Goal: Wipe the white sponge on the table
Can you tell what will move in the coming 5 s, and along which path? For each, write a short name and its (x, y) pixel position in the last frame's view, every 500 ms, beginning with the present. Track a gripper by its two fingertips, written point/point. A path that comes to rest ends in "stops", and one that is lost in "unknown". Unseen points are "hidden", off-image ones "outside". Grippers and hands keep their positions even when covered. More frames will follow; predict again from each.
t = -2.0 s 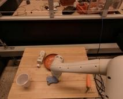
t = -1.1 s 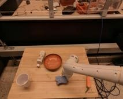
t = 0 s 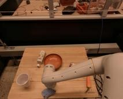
blue-grey sponge: (48, 93) (46, 85) (51, 80) (58, 82) (59, 89) (53, 91) (46, 85) (49, 79) (56, 79) (58, 82) (53, 86)
robot's right gripper: (52, 89)/(51, 88) (49, 81)/(48, 81) (54, 76)/(53, 76) (63, 77)/(62, 77) (63, 87)/(62, 87) (54, 89)/(53, 89) (49, 82)/(48, 82) (50, 75)/(49, 75) (60, 75)/(59, 74) (63, 82)/(62, 81) (57, 87)/(56, 87)

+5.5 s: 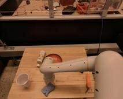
blue-grey sponge: (48, 89) (46, 82) (50, 79) (57, 81) (58, 90) (51, 93) (45, 89) (47, 80) (53, 78) (62, 80) (58, 91)
robot's right gripper: (50, 84)/(49, 84) (48, 77)/(47, 77) (54, 75)/(53, 75) (60, 77)/(60, 77) (62, 87)/(61, 86) (53, 89)/(52, 89) (45, 84)/(44, 84) (47, 74)/(47, 74) (58, 72)/(57, 72) (65, 78)/(64, 77) (60, 87)/(59, 87)

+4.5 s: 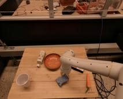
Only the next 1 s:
blue-grey sponge: (62, 80) (58, 91) (47, 91)
robot's right gripper: (65, 78)/(64, 77) (60, 87)/(59, 87) (49, 86)/(48, 86)

